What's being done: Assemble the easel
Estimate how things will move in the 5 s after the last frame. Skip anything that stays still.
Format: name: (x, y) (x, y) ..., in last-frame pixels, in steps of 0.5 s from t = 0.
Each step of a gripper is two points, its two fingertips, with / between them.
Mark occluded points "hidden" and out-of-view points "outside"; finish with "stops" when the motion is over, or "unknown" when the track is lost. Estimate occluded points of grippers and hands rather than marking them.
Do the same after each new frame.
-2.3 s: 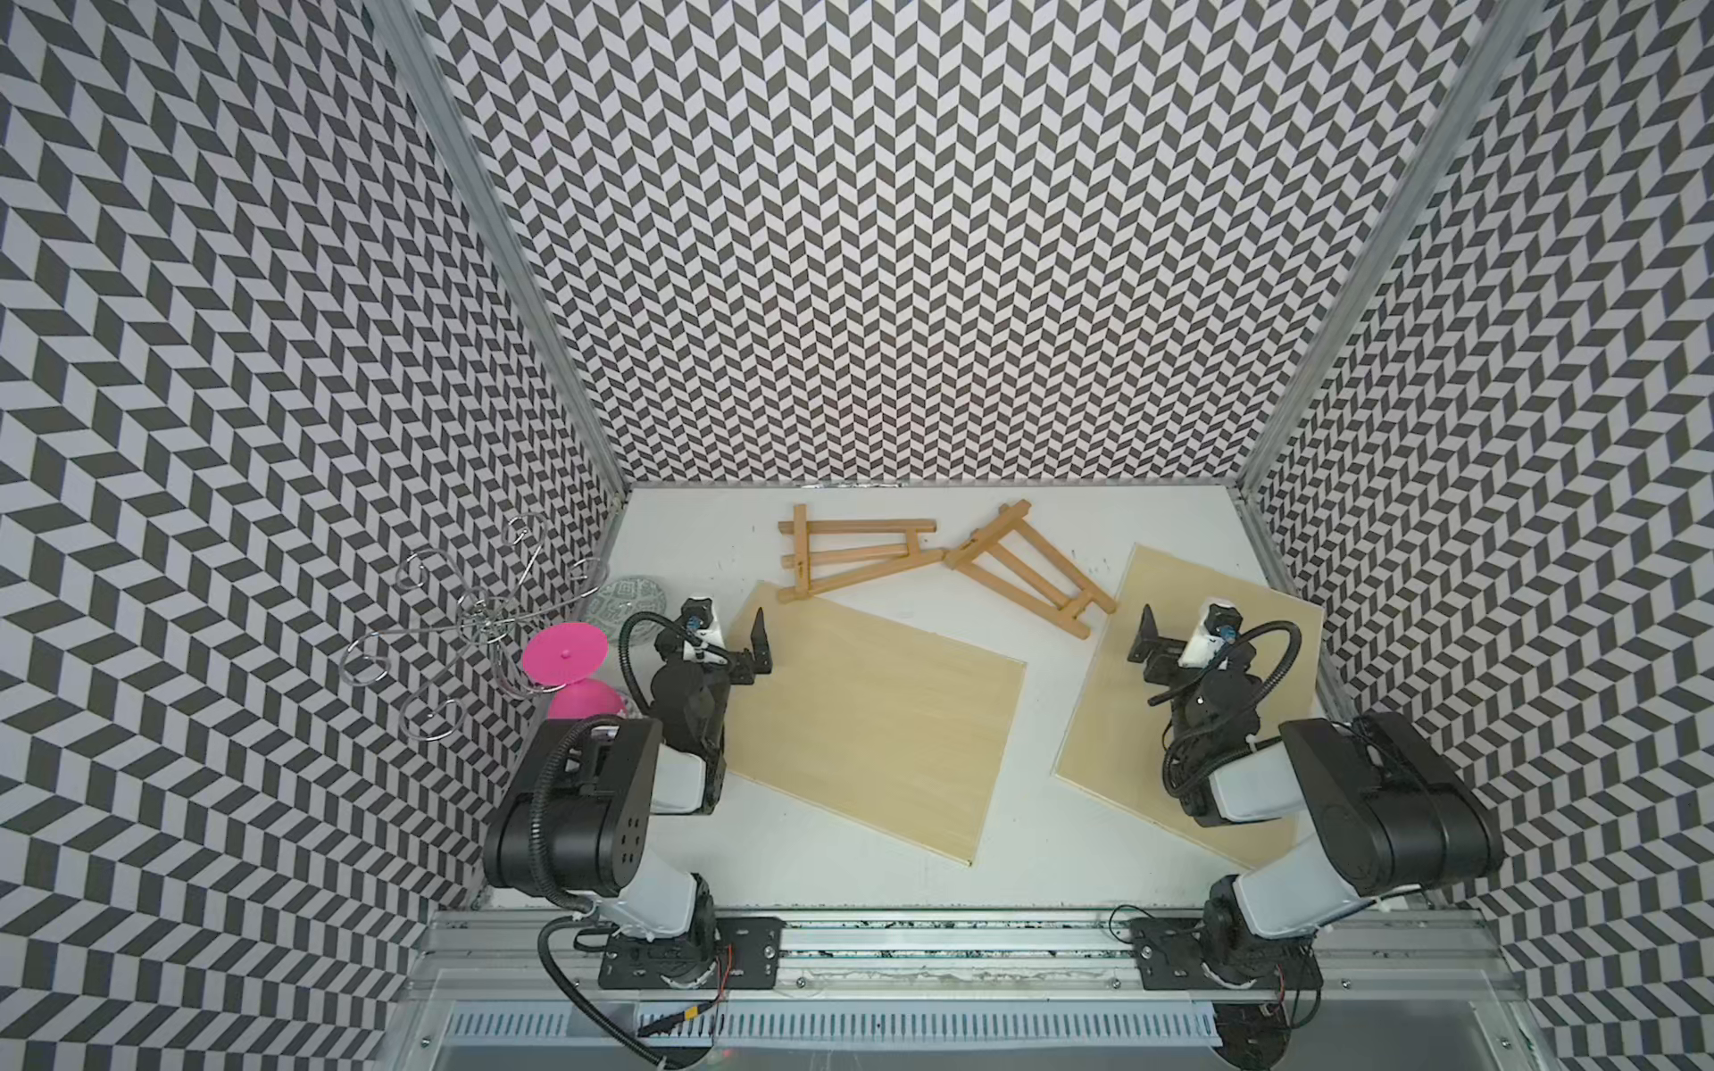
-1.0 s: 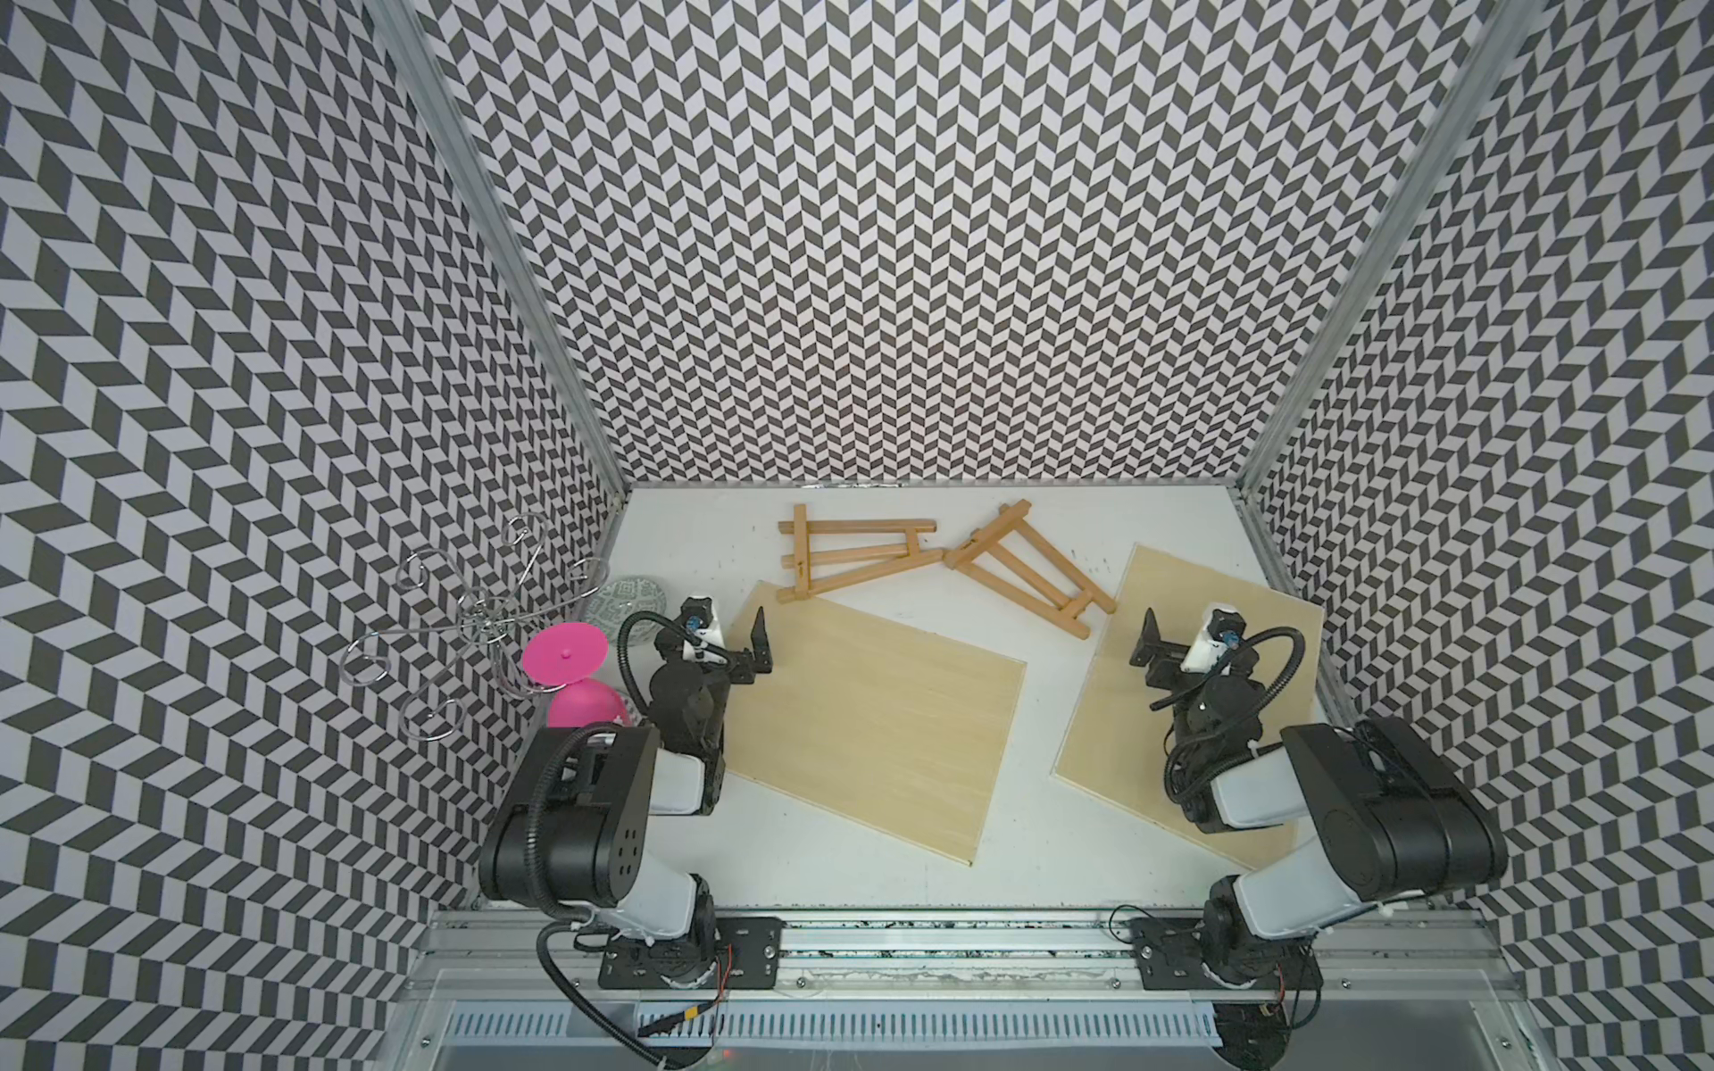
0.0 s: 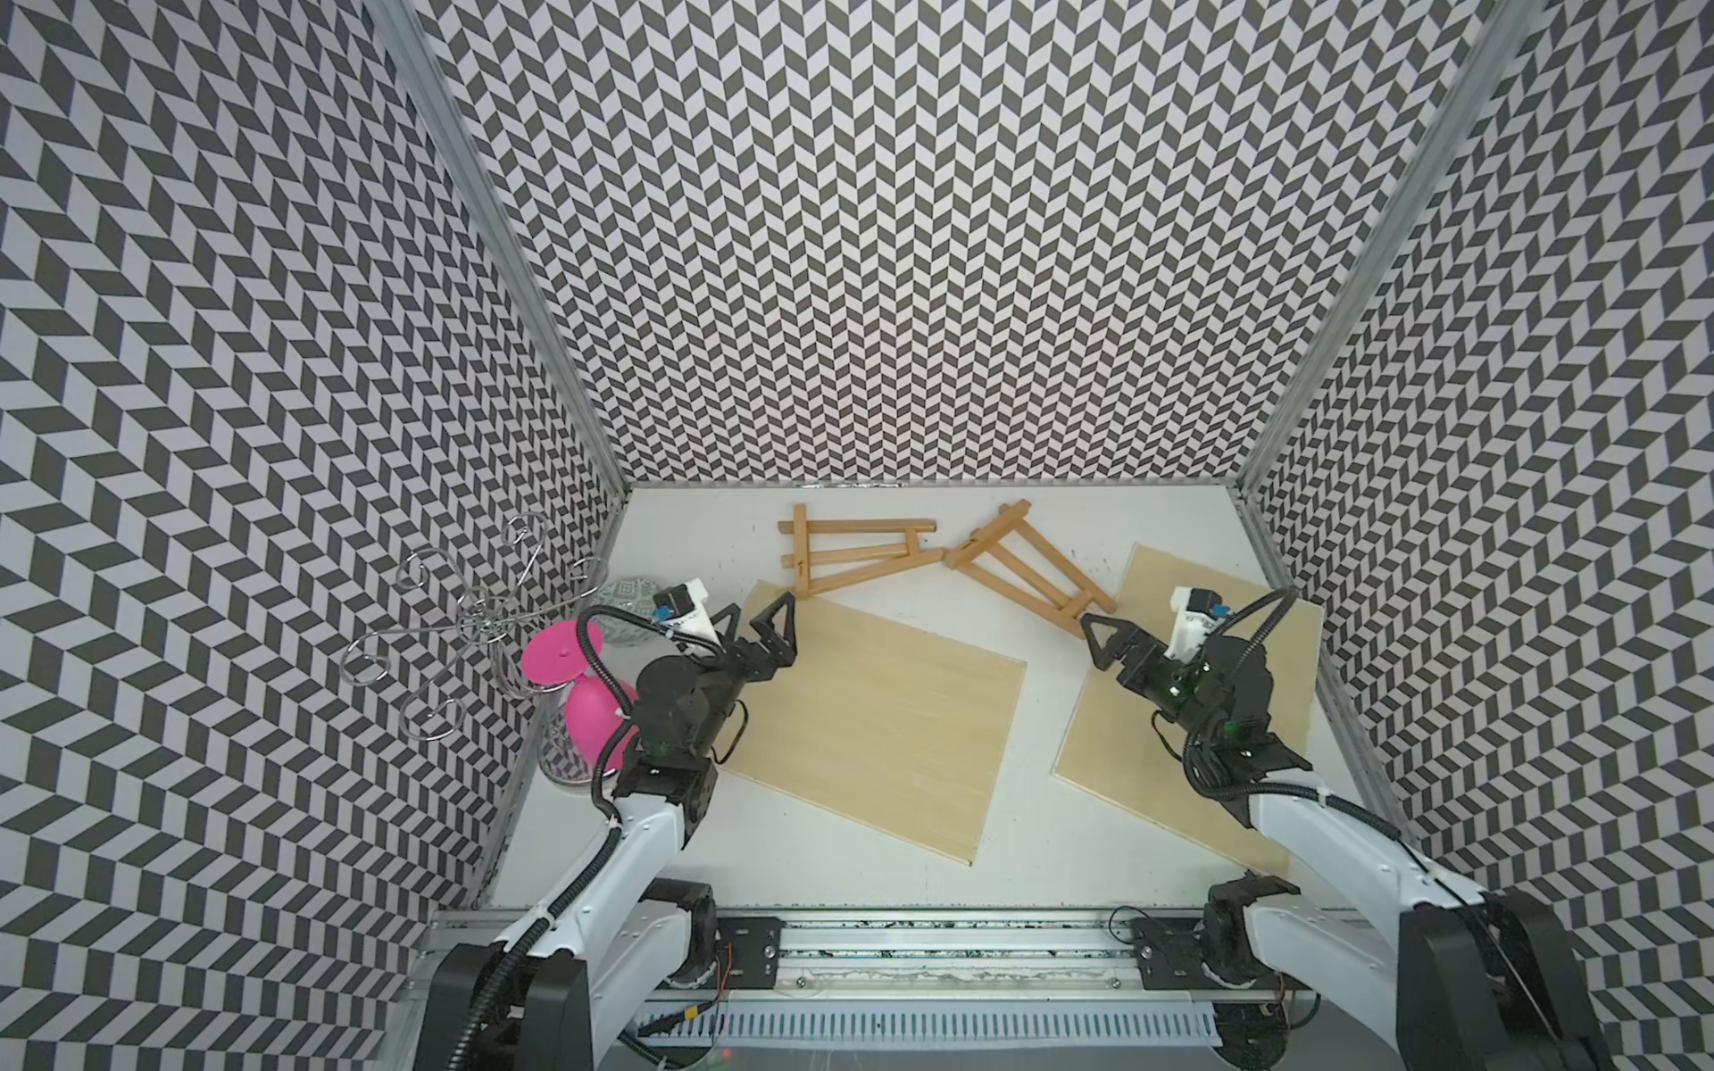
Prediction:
robot's left gripper: (739, 605)/(791, 596) (836, 618)/(893, 630) (879, 609)/(940, 629) (892, 605)/(954, 626) (894, 601)/(956, 623) (894, 601)/(956, 622) (902, 599)/(964, 623) (974, 578)/(1028, 621) (1040, 578)/(1072, 617) (1045, 580)/(1064, 608) (1066, 585)/(1072, 598)
robot's right gripper: (1085, 617)/(1122, 639) (1059, 627)/(1086, 663) (1059, 607)/(1076, 641) (1067, 604)/(1081, 635) (1074, 598)/(1084, 620) (1093, 576)/(1096, 583) (1101, 561)/(1105, 567) (1117, 558)/(1121, 564) stops

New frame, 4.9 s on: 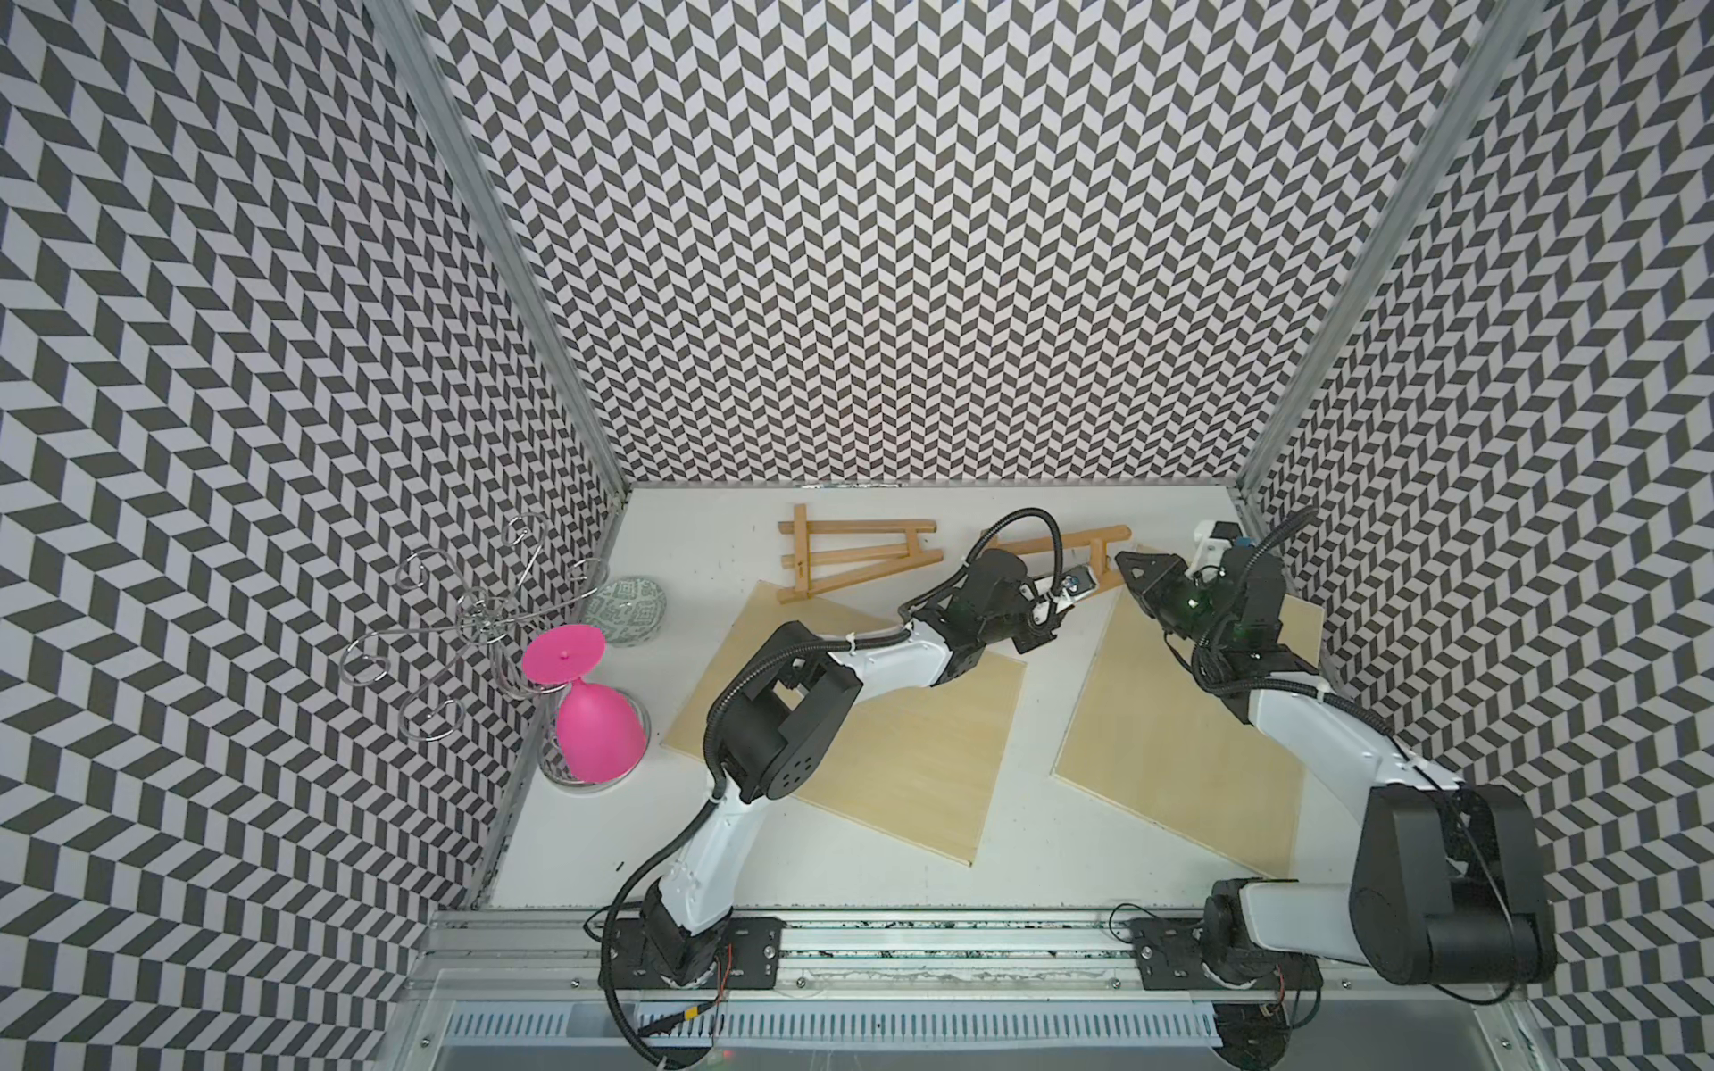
small wooden easel: (1045, 565) (1043, 558) (1034, 563) (1015, 585) (996, 607) (987, 620) (984, 628) (990, 620) (1009, 589) (1028, 559) (1042, 536)
robot's left gripper: (1063, 587)/(1069, 600) (1073, 578)/(1079, 591) (1052, 574)/(1060, 587) (1014, 579)/(1026, 590) (1005, 604)/(1019, 614) (993, 617)/(1007, 627) (997, 623)/(1010, 634) (992, 635)/(1006, 646) (1017, 621)/(1031, 631) (1062, 565)/(1075, 572) (1067, 543)/(1078, 551)
robot's right gripper: (1119, 555)/(1123, 561) (1129, 541)/(1135, 550) (1167, 487)/(1191, 504) (1074, 595)/(1114, 597) (1009, 660)/(1053, 646) (1006, 647)/(1054, 631) (977, 663)/(1025, 640) (1007, 630)/(1063, 629) (1033, 607)/(1082, 616) (1061, 554)/(1101, 573) (1077, 543)/(1114, 567)

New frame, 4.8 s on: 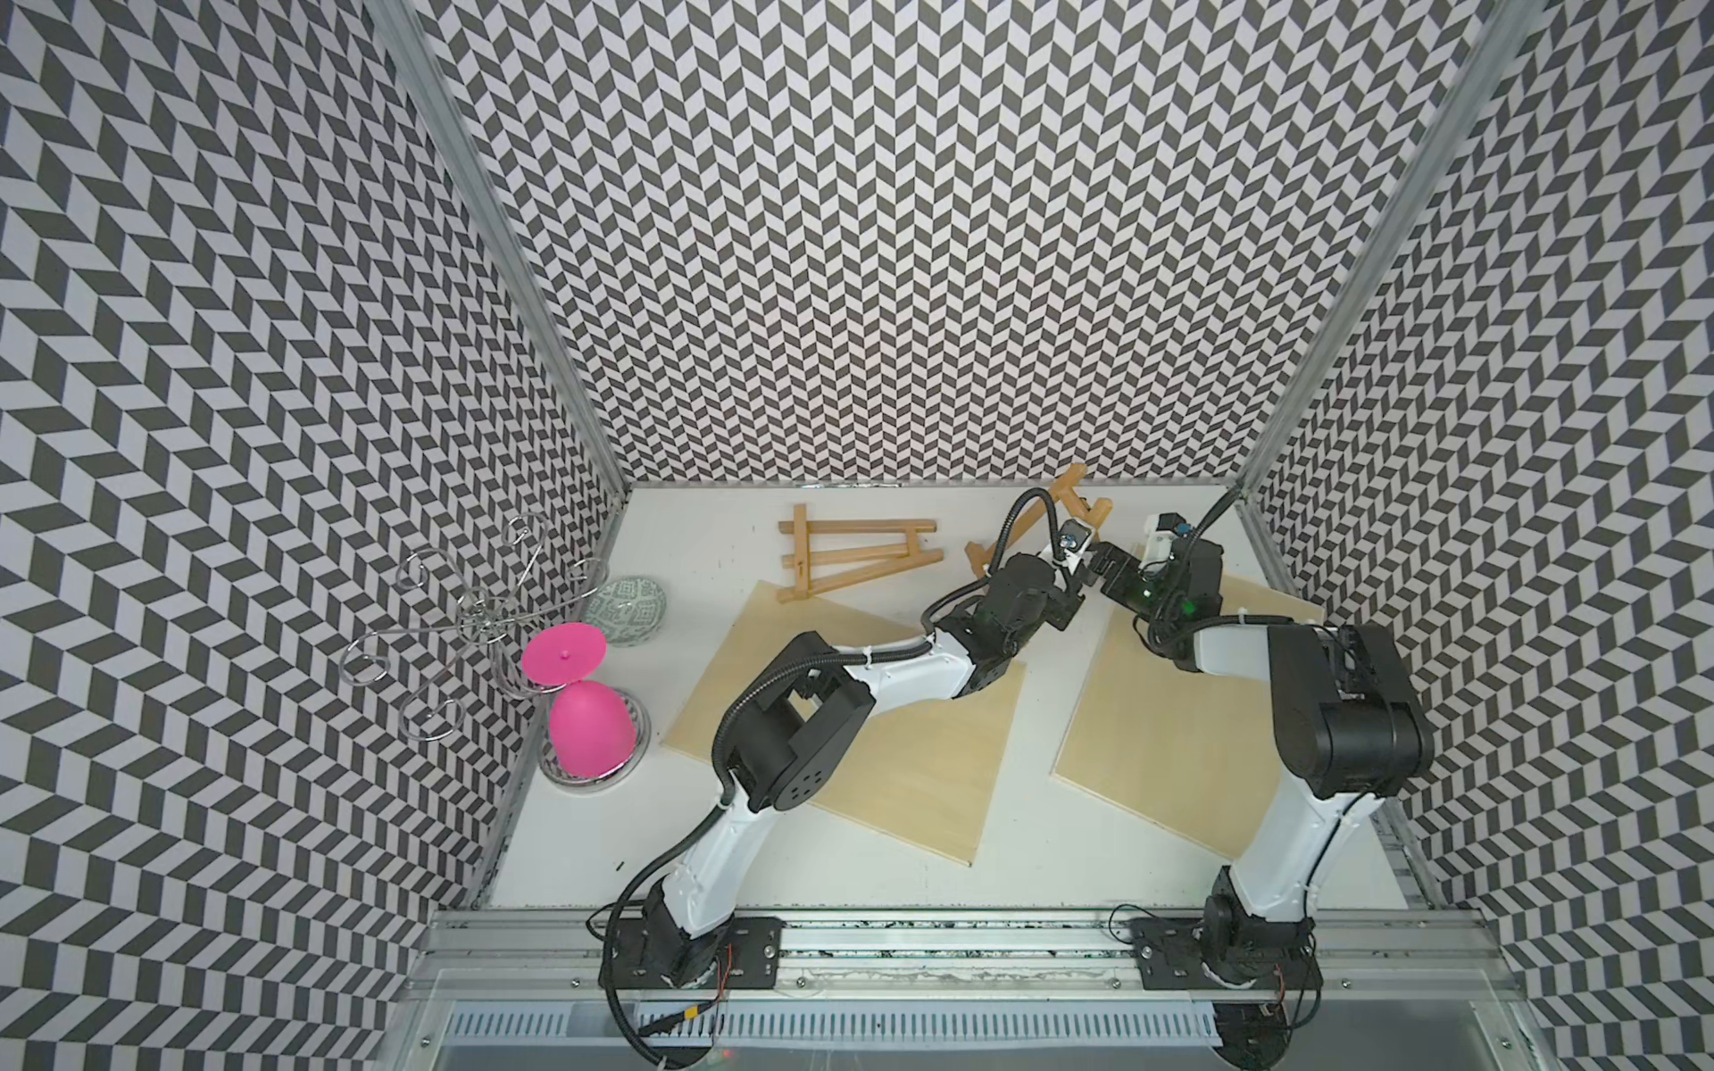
robot's left gripper: (1069, 550)/(1080, 557) (1076, 530)/(1086, 538) (1069, 518)/(1078, 527) (1055, 511)/(1064, 520) (1045, 509)/(1061, 524) (1030, 509)/(1061, 537) (966, 546)/(1023, 572) (903, 687)/(962, 684) (864, 736)/(923, 722) (823, 733)/(883, 714) (792, 718)/(852, 695)
robot's right gripper: (1076, 547)/(1114, 570) (1077, 535)/(1112, 559) (1082, 545)/(1118, 572) (1099, 537)/(1137, 565) (1103, 547)/(1143, 577) (1108, 544)/(1150, 572) (1046, 588)/(1095, 606) (980, 642)/(1032, 645) (900, 634)/(949, 627) (865, 601)/(890, 598) (843, 576)/(859, 576)

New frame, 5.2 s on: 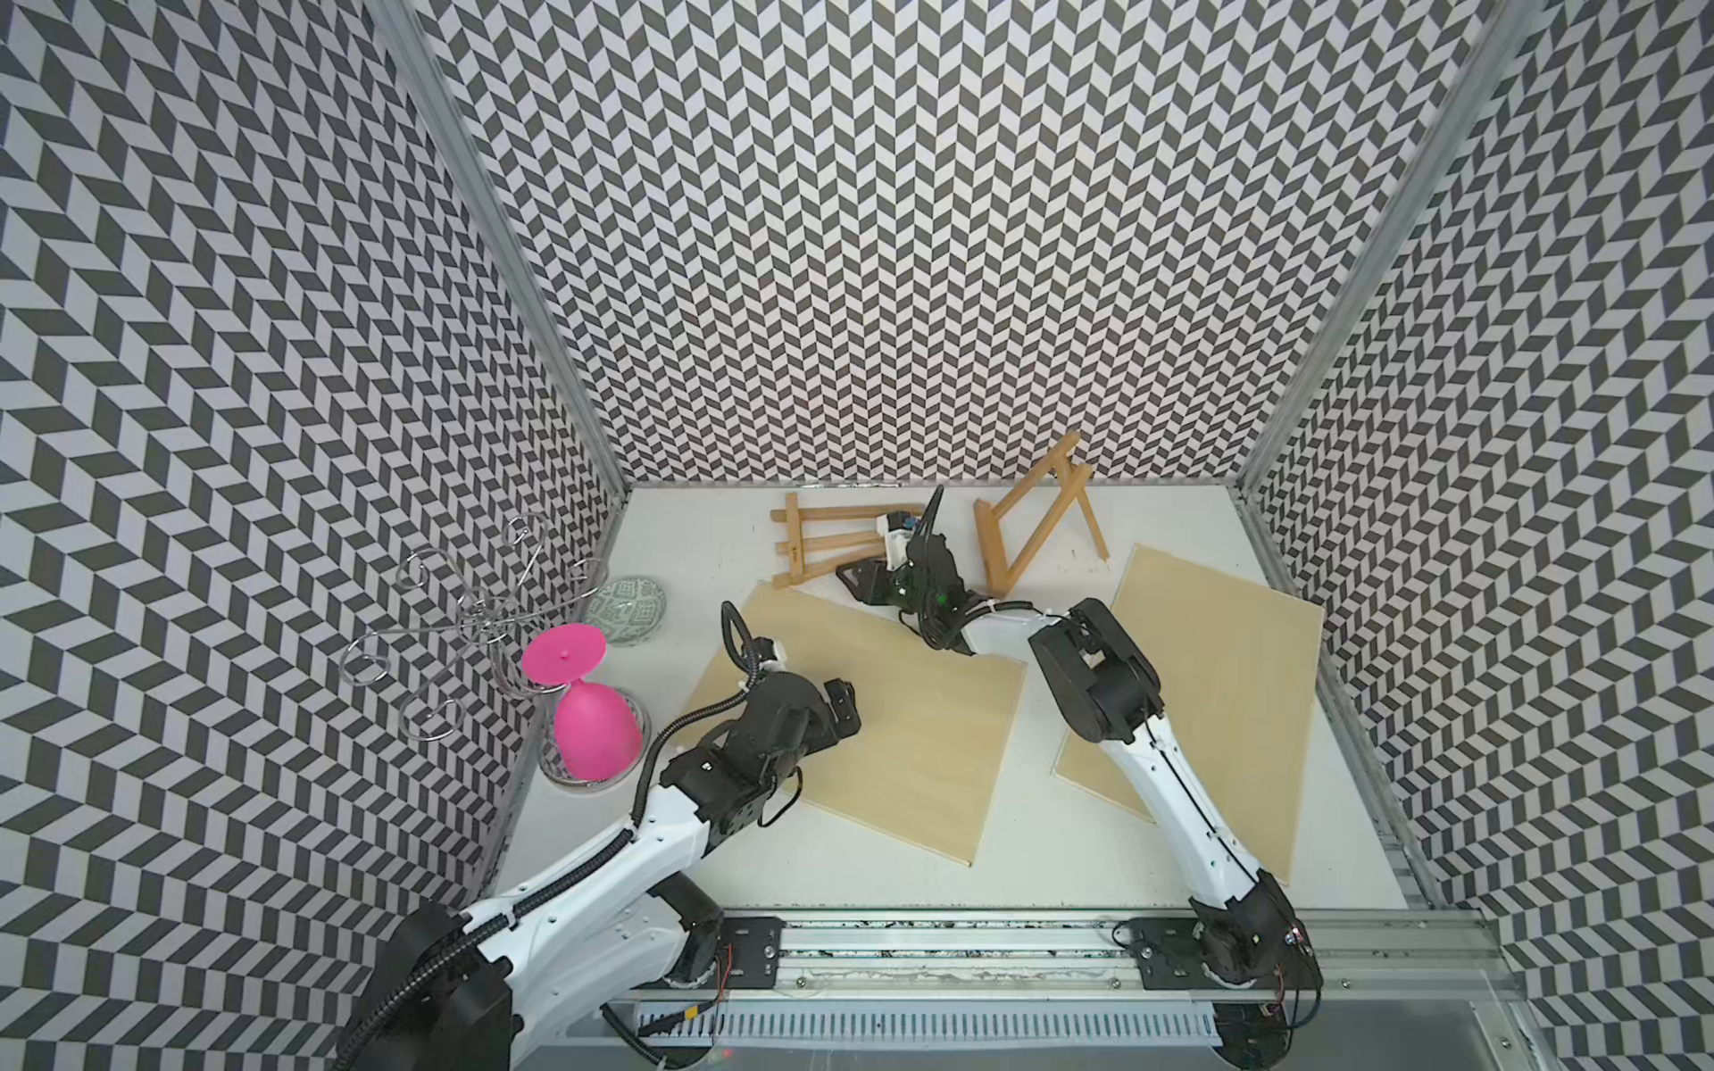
robot's left gripper: (789, 710)/(849, 687) (805, 719)/(862, 693) (824, 798)/(878, 767) (828, 801)/(876, 766) (818, 811)/(869, 774) (796, 821)/(851, 782) (782, 794)/(833, 754) (769, 771)/(821, 731) (762, 779)/(814, 740) (774, 760)/(828, 727) (784, 740)/(839, 711)
robot's right gripper: (836, 567)/(851, 568) (848, 586)/(873, 589) (894, 613)/(929, 614) (905, 631)/(942, 629) (920, 651)/(959, 648) (923, 657)/(963, 652) (935, 693)/(976, 685) (929, 699)/(971, 691) (927, 708)/(970, 703) (946, 728)/(986, 723) (962, 754)/(1005, 754)

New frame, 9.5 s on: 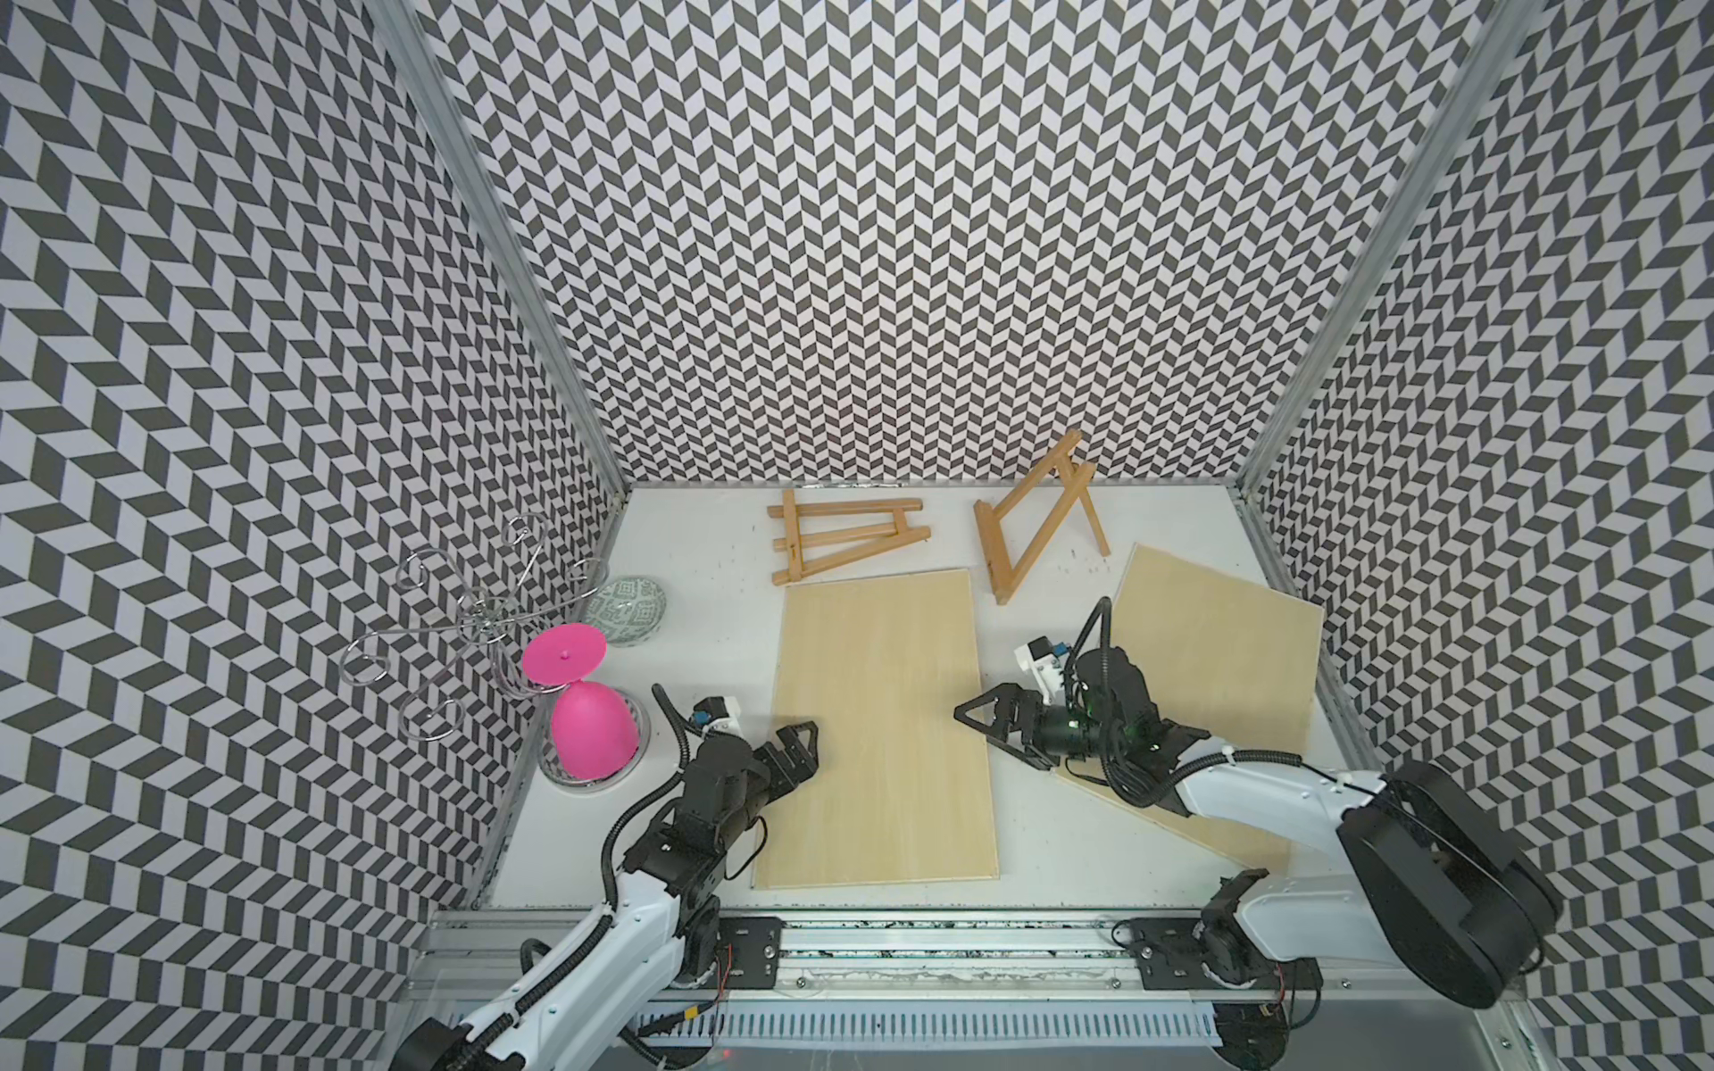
light plywood board: (878, 723) (892, 733) (900, 738) (900, 736) (884, 747) (902, 739) (921, 731) (940, 723) stops
robot's left gripper: (774, 758)/(821, 732) (780, 760)/(826, 734) (791, 773)/(839, 748) (792, 774)/(839, 749) (776, 767)/(823, 739) (768, 764)/(815, 736) (786, 766)/(827, 737) (832, 795)/(868, 772) stops
robot's right gripper: (951, 715)/(980, 738) (947, 747)/(992, 765) (953, 741)/(1008, 750) (944, 744)/(1000, 748) (937, 753)/(984, 771) (937, 728)/(975, 752) (938, 670)/(948, 674) (936, 688)/(956, 693) (1026, 681)/(1079, 694) (988, 711)/(1035, 713) (987, 702)/(1028, 705)

